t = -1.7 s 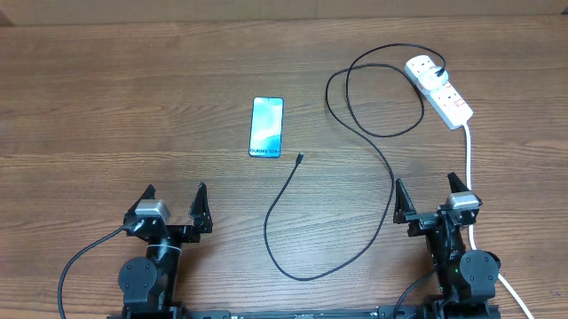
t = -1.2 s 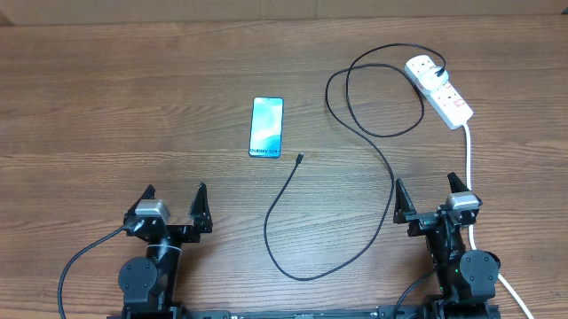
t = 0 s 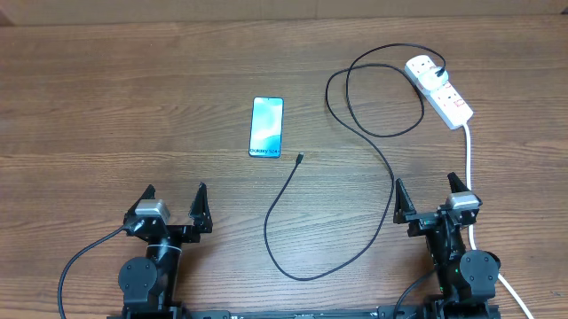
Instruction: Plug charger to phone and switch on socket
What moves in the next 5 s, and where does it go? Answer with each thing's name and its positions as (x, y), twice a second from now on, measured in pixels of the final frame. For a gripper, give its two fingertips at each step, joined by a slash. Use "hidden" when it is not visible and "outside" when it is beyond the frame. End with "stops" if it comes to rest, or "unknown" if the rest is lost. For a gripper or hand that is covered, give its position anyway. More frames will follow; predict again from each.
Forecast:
robot's left gripper: (155, 187)/(200, 186) (155, 187)/(200, 186) (155, 187)/(200, 186) (155, 187)/(200, 186) (156, 170)/(204, 189) (177, 122)/(220, 124) (190, 111)/(243, 103) (211, 104)/(259, 98) (236, 115)/(279, 112) (242, 113)/(283, 110) (243, 119)/(283, 118)

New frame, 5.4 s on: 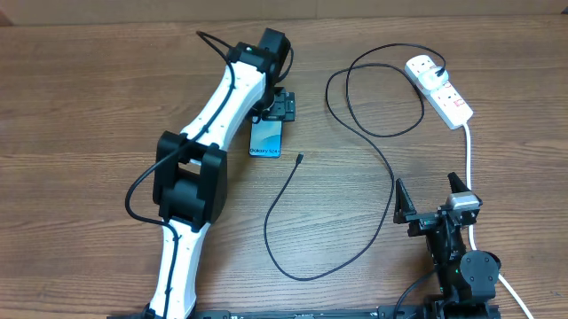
robot's left gripper: (246, 118)/(285, 118) (248, 117)/(287, 117) (248, 117)/(287, 117) (244, 125)/(282, 125) (248, 125)/(286, 125) (249, 126)/(285, 126) (249, 127)/(284, 126) (253, 127)/(282, 126) (253, 127)/(282, 127) (252, 129)/(281, 129) (245, 132)/(282, 132)

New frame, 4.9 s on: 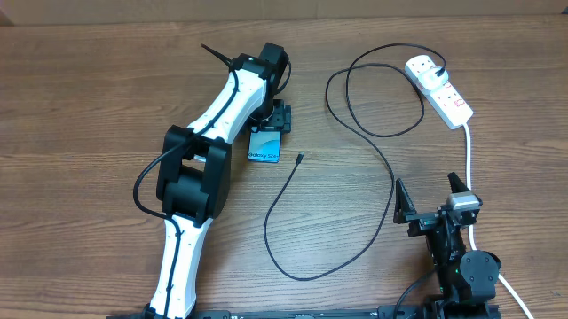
blue-screen smartphone: (265, 132) (265, 135) (265, 135) (265, 135) (264, 135) (264, 142) (273, 148) (284, 140) (293, 120) (299, 101) (300, 97)
robot's left gripper: (247, 132)/(281, 132) (244, 137)/(282, 138) (246, 137)/(283, 140) (249, 134)/(281, 137) (251, 134)/(279, 137) (251, 144)/(277, 145) (261, 152)/(287, 149) (275, 148)/(298, 134) (288, 130)/(301, 108) (295, 113)/(301, 87) (297, 109)/(300, 81)
robot's right gripper: (400, 181)/(448, 174) (400, 181)/(448, 174) (400, 181)/(448, 174) (400, 181)/(448, 174) (400, 181)/(448, 174) (400, 181)/(448, 174) (400, 181)/(448, 174) (400, 181)/(448, 174) (400, 181)/(448, 174) (384, 192)/(429, 168) (385, 200)/(425, 177)

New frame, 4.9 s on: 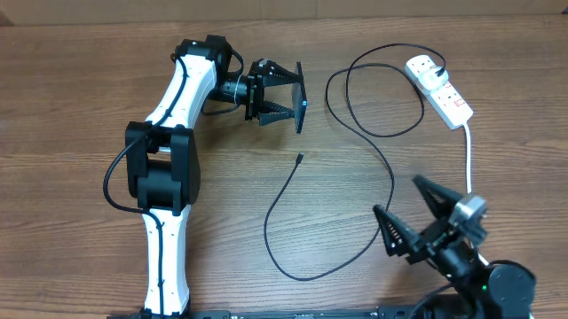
robot's right gripper: (377, 206)/(414, 178) (375, 188)/(407, 154) (379, 134)/(414, 146) (325, 147)/(369, 148) (293, 113)/(333, 111) (290, 118)/(324, 119) (294, 116)/(321, 118) (301, 110)/(321, 113) (302, 110)/(317, 112) (301, 112)/(313, 113) (302, 112)/(311, 113)

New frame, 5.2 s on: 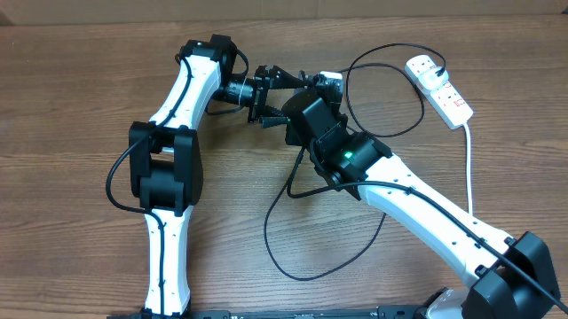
blue-screen smartphone: (304, 105) (305, 104) (306, 103) (309, 102) (311, 104) (312, 103) (313, 103) (311, 103) (290, 108) (270, 113) (223, 94)
robot's left gripper: (299, 115)/(306, 88) (299, 115)/(306, 88) (300, 114)/(306, 86) (300, 110)/(306, 82) (300, 106)/(305, 87) (300, 101)/(303, 90) (299, 99)/(300, 93) (299, 96)/(299, 96) (292, 94)/(293, 94) (268, 104)/(268, 104) (208, 70)/(208, 70)
robot's right gripper: (304, 112)/(309, 113) (307, 113)/(307, 113) (310, 112)/(310, 112) (312, 112)/(312, 112) (308, 113)/(308, 113) (304, 113)/(304, 113) (301, 111)/(301, 112) (295, 111)/(294, 115) (289, 94)/(300, 126) (300, 113)/(340, 135) (329, 118)/(365, 142)

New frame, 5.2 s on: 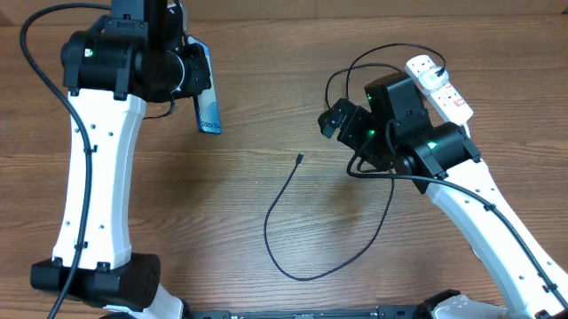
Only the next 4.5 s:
robot's right gripper: (323, 121)/(360, 144) (313, 141)/(350, 161) (306, 124)/(347, 137) (294, 132)/(323, 143) (299, 148)/(318, 155) (298, 165)/(316, 171) (294, 163)/(310, 169) (295, 167)/(304, 170) (296, 166)/(302, 169) (297, 166)/(300, 167)

